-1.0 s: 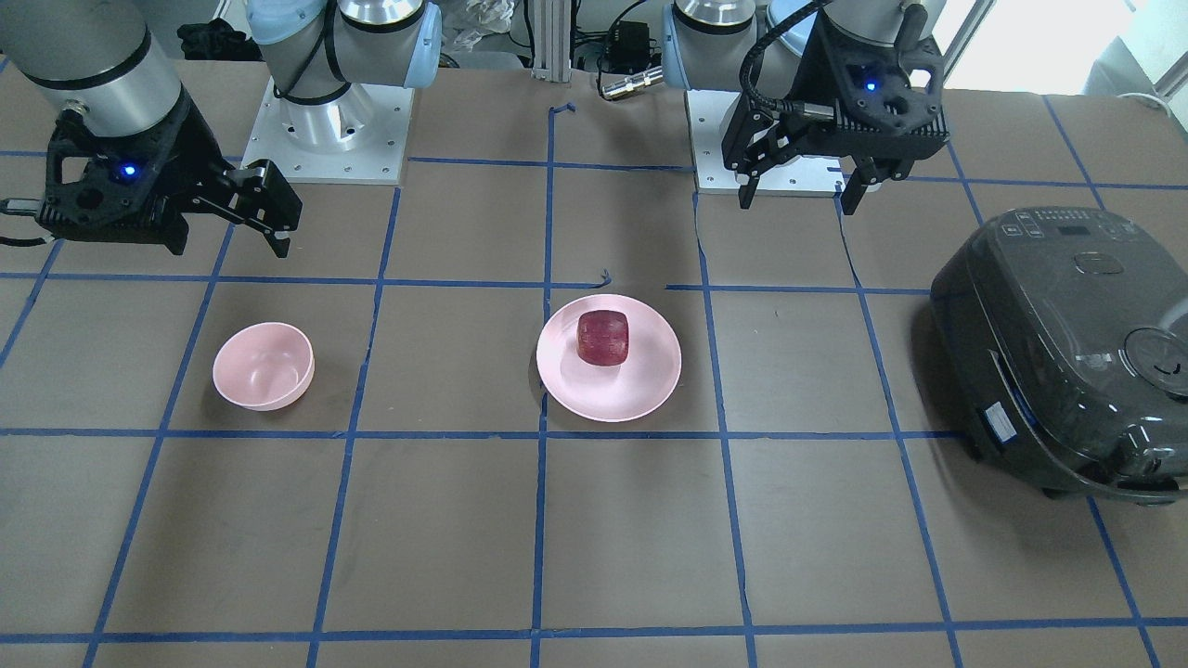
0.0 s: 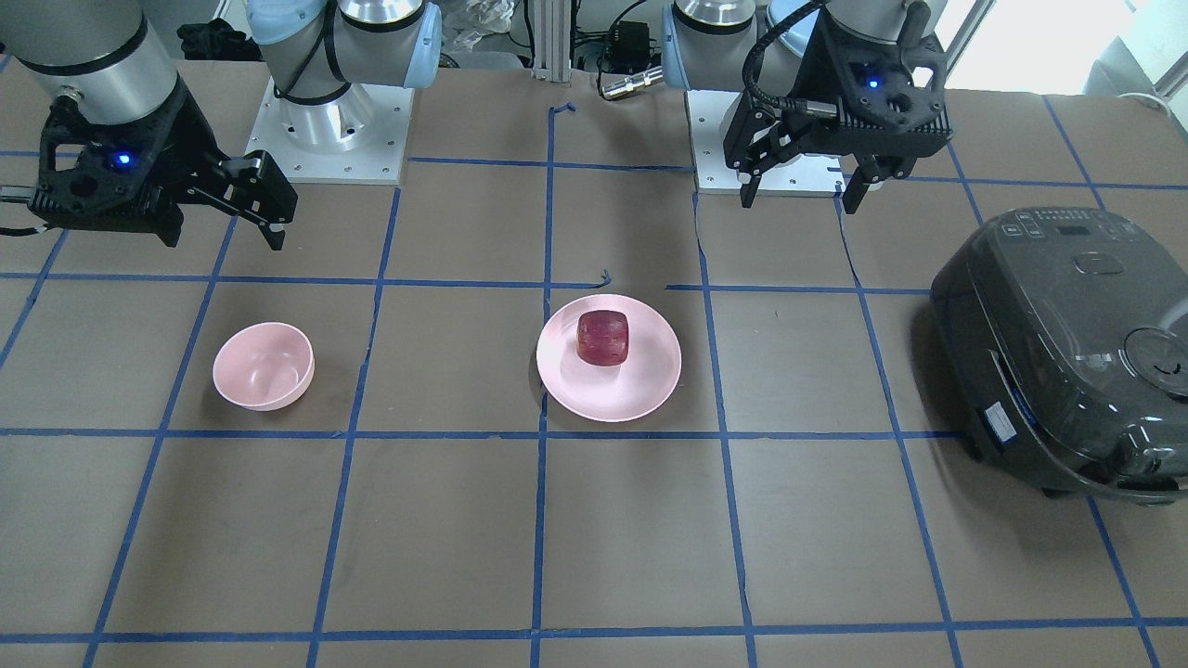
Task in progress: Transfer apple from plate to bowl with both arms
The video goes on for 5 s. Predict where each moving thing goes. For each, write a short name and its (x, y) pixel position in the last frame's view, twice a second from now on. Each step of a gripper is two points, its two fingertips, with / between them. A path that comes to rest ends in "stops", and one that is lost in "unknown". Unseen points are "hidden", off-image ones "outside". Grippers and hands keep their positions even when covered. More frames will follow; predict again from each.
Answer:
dark red apple: (603, 338) (603, 338) (603, 338) (603, 338) (603, 338) (603, 338) (603, 338) (603, 338) (611, 344) (623, 352) (635, 361)
small pink bowl: (264, 366) (264, 366) (264, 366) (264, 366) (264, 366) (264, 366) (264, 366) (264, 366) (274, 363) (290, 360) (306, 357)
robot's left gripper: (842, 208)/(749, 204) (842, 210)/(749, 205) (840, 210)/(748, 205) (840, 212)/(748, 207) (821, 224)/(731, 220) (735, 279)/(653, 280) (668, 337)/(597, 343) (636, 331)/(571, 332) (634, 333)/(572, 329) (628, 344)/(582, 340) (655, 357)/(605, 356)
robot's right gripper: (277, 243)/(181, 239) (274, 244)/(178, 240) (277, 243)/(181, 239) (291, 237)/(198, 235) (274, 247)/(180, 247) (181, 291)/(94, 298) (217, 325)/(144, 331) (247, 356)/(180, 360) (249, 371)/(196, 372) (224, 369)/(221, 368) (253, 354)/(250, 354)

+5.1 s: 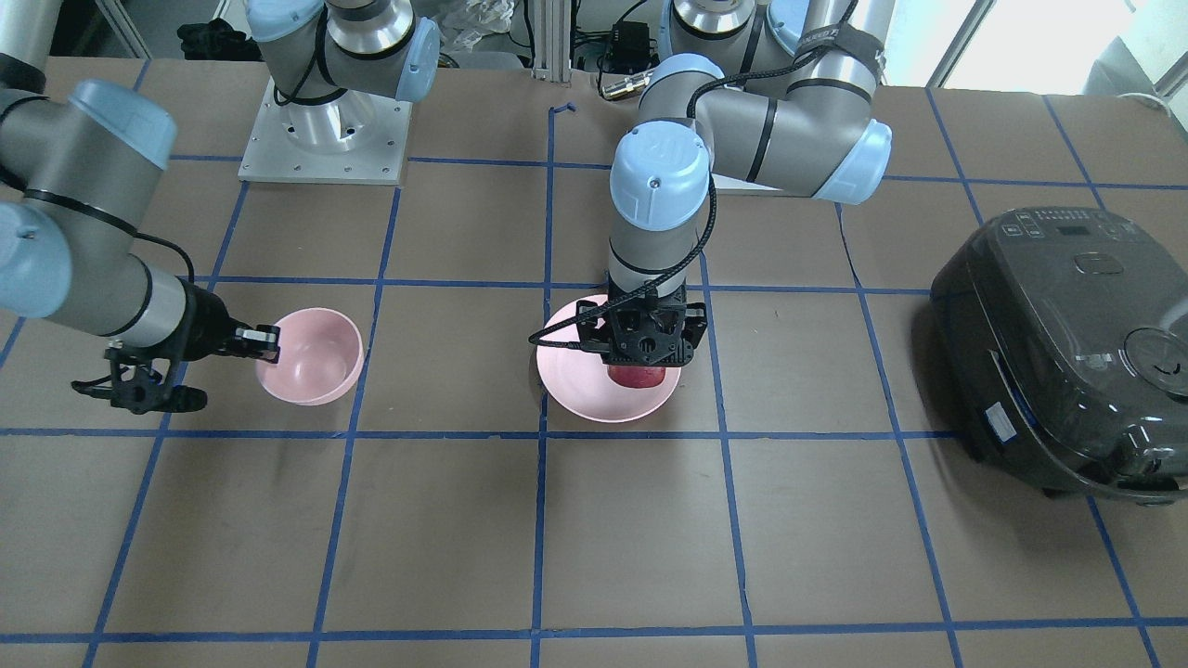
dark red apple: (637, 362) (624, 356) (612, 351) (599, 346) (541, 338) (500, 341) (465, 348) (438, 354) stops
small pink bowl: (308, 356) (350, 356) (392, 356) (434, 356) stops
robot's left gripper: (660, 358)/(609, 357) (673, 351)/(618, 351) (668, 347)/(614, 348) (637, 340)/(584, 346) (536, 325)/(485, 338) (467, 323)/(418, 339) (462, 336)/(414, 352) (471, 334)/(406, 351) (519, 323)/(444, 332) (602, 281)/(515, 273) (726, 213)/(634, 208)
robot's right gripper: (268, 354)/(265, 354) (371, 357)/(368, 357) (400, 353)/(397, 353) (407, 358)/(382, 359) (353, 366)/(281, 364) (260, 357)/(180, 351) (233, 347)/(152, 341) (223, 344)/(140, 337) (201, 308)/(109, 301) (286, 261)/(187, 262) (319, 243)/(220, 247)

